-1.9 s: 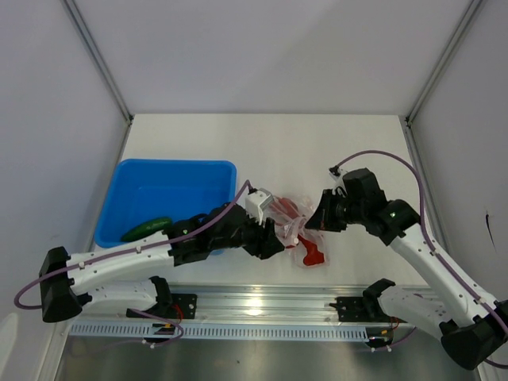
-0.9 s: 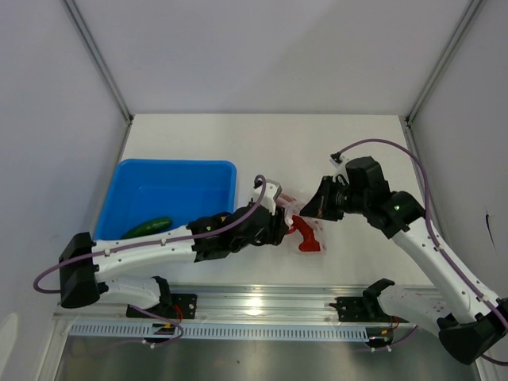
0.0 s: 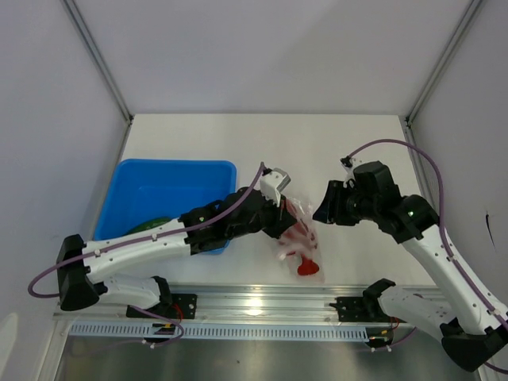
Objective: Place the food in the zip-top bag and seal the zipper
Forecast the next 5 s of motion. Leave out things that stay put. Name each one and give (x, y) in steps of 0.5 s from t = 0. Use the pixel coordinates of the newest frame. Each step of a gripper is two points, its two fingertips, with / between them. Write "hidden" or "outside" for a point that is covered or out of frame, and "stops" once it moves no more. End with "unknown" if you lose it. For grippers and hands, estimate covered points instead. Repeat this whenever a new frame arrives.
clear zip-top bag: (297, 238) (286, 239) (285, 238) (285, 238) (285, 238) (286, 233) (288, 222) (291, 211) (289, 211) stops
red toy lobster: (299, 238) (290, 240) (289, 238) (289, 237) (289, 237) (289, 234) (291, 226) (292, 219) (289, 220) (286, 223) (286, 224)
robot's left gripper: (296, 219)/(296, 219) (299, 214)/(299, 214) (242, 222)/(256, 229) (231, 219)/(249, 226) (226, 219)/(243, 227) (224, 220)/(241, 227) (225, 226)/(241, 233) (240, 237)/(249, 242) (262, 245)/(270, 249) (261, 232)/(268, 232) (264, 230)/(270, 229)
robot's right gripper: (314, 216)/(324, 217) (319, 218)/(329, 217) (291, 275)/(304, 267) (292, 279)/(305, 269) (287, 282)/(299, 272) (282, 285)/(294, 275) (291, 248)/(291, 248) (297, 203)/(297, 203) (288, 210)/(288, 210) stops

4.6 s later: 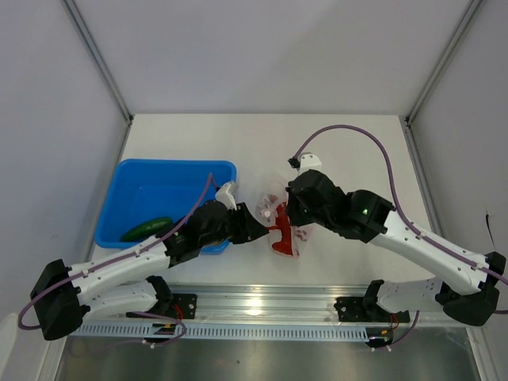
clear zip-top bag: (287, 214) (288, 214) (289, 215) (289, 215) (290, 216) (291, 217) (292, 217) (293, 219) (293, 220) stops
robot's left gripper: (261, 231)/(268, 230) (265, 228)/(270, 227) (268, 223)/(272, 222) (268, 223)/(274, 221) (269, 222)/(271, 221) (269, 222)/(269, 222) (270, 224)/(273, 223) (280, 235)/(291, 235) (272, 245)/(286, 245) (266, 248)/(279, 249) (266, 248)/(275, 249)

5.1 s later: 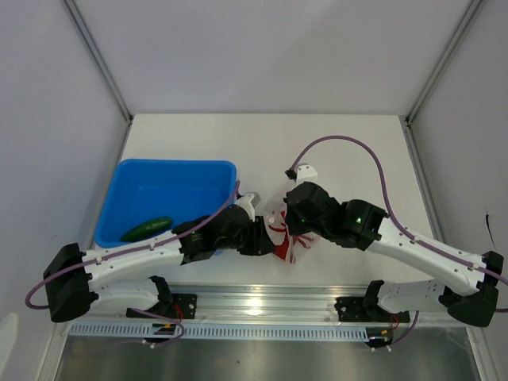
clear zip-top bag: (292, 223) (291, 225) (295, 225) (300, 226) (303, 226) (306, 226) (303, 227) (297, 225) (297, 225) (301, 224) (302, 221)
red toy lobster: (289, 230) (289, 233) (293, 234) (298, 235) (298, 234) (298, 232) (293, 231) (290, 230) (287, 229) (291, 228) (295, 225)
robot's left gripper: (268, 247)/(276, 248) (280, 239)/(289, 242) (279, 241)/(293, 247) (297, 259)/(300, 261) (291, 255)/(293, 256) (285, 255)/(287, 255) (277, 255)/(280, 256) (279, 252)/(282, 252) (275, 251)/(278, 252) (282, 251)/(284, 252) (267, 231)/(287, 240)
robot's right gripper: (286, 219)/(286, 219) (283, 222)/(283, 222) (287, 222)/(287, 222) (287, 222)/(287, 222) (288, 221)/(288, 221) (303, 204)/(303, 204) (299, 200)/(299, 200) (285, 196)/(285, 196) (291, 195)/(291, 195) stops

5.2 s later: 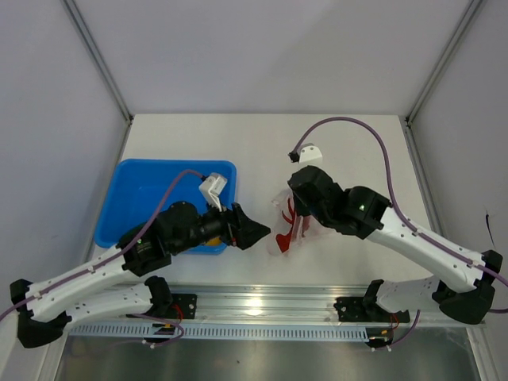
clear zip-top bag: (302, 220) (308, 220) (310, 218) (315, 213) (305, 211) (303, 212) (307, 215) (306, 218) (302, 223) (296, 227) (291, 229)
red toy lobster: (296, 224) (301, 223) (307, 222) (315, 227) (301, 225) (299, 226) (304, 224) (302, 225) (298, 231) (293, 235) (291, 235)
robot's left gripper: (252, 220)/(271, 229) (268, 234)/(287, 241) (298, 214)/(298, 214) (308, 188)/(308, 188) (311, 193)/(311, 193) (324, 174)/(324, 174) (328, 196)/(328, 196) (327, 199)/(327, 199) (315, 207)/(315, 207) (310, 214)/(310, 214) (273, 215)/(290, 229)
robot's right gripper: (298, 196)/(298, 196) (302, 197)/(302, 197) (314, 195)/(314, 195) (343, 184)/(343, 184) (333, 198)/(333, 198) (325, 199)/(338, 199) (332, 204)/(342, 206) (335, 213)/(348, 214) (327, 208)/(343, 207) (314, 215)/(314, 215) (313, 226)/(313, 226)

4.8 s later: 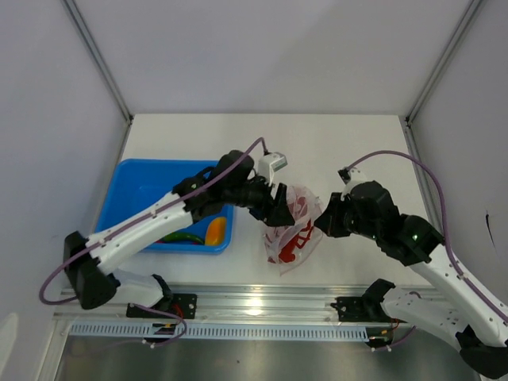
clear zip-top bag: (291, 228) (291, 233) (293, 229) (291, 233) (288, 244) (286, 244) (282, 240) (281, 237) (289, 232) (294, 227) (297, 225)
red toy lobster: (291, 233) (291, 237) (293, 233) (288, 236) (282, 243) (280, 244) (278, 242) (280, 239) (290, 232) (295, 226) (296, 225)
robot's left gripper: (281, 213)/(294, 223) (267, 219)/(288, 232) (272, 234)/(280, 239) (271, 236)/(271, 236) (271, 240)/(271, 240) (269, 237)/(269, 237) (270, 232)/(270, 232) (273, 221)/(273, 221) (251, 193)/(273, 207) (176, 183)/(201, 173) (159, 222)/(178, 200)
robot's right gripper: (314, 222)/(314, 222) (309, 226)/(309, 226) (312, 222)/(312, 222) (306, 218)/(315, 219) (287, 226)/(299, 217) (280, 247)/(288, 237) (288, 235)/(290, 233) (292, 230)/(292, 230) (301, 227)/(301, 227) (305, 216)/(305, 216) (302, 214)/(302, 214)

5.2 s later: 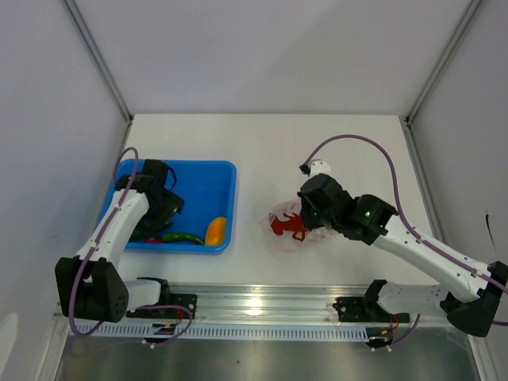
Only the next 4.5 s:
clear zip-top bag: (298, 225) (298, 224) (306, 212) (318, 198) (317, 191) (317, 191) (316, 190) (314, 188) (312, 186) (310, 187)
red toy lobster: (296, 225) (296, 224) (304, 216) (318, 204) (318, 200) (318, 201) (316, 199) (314, 197) (312, 195) (308, 196)
green cucumber: (147, 229) (146, 233) (146, 233) (146, 233) (146, 233) (146, 233) (144, 230) (147, 221) (193, 177) (251, 151)
robot's left gripper: (159, 236)/(177, 214) (165, 247)/(181, 225) (161, 242)/(177, 220) (157, 232)/(174, 208) (159, 234)/(172, 211) (153, 234)/(159, 212) (160, 234)/(163, 220) (166, 227)/(168, 220) (200, 179)/(205, 171) (259, 171)/(263, 166)
robot's right gripper: (301, 215)/(301, 215) (301, 214)/(301, 214) (293, 205)/(293, 205) (312, 176)/(312, 176) (308, 168)/(308, 168) (307, 169)/(307, 169) (307, 167)/(307, 167) (308, 165)/(308, 165) (308, 161)/(308, 161) (302, 164)/(302, 164)

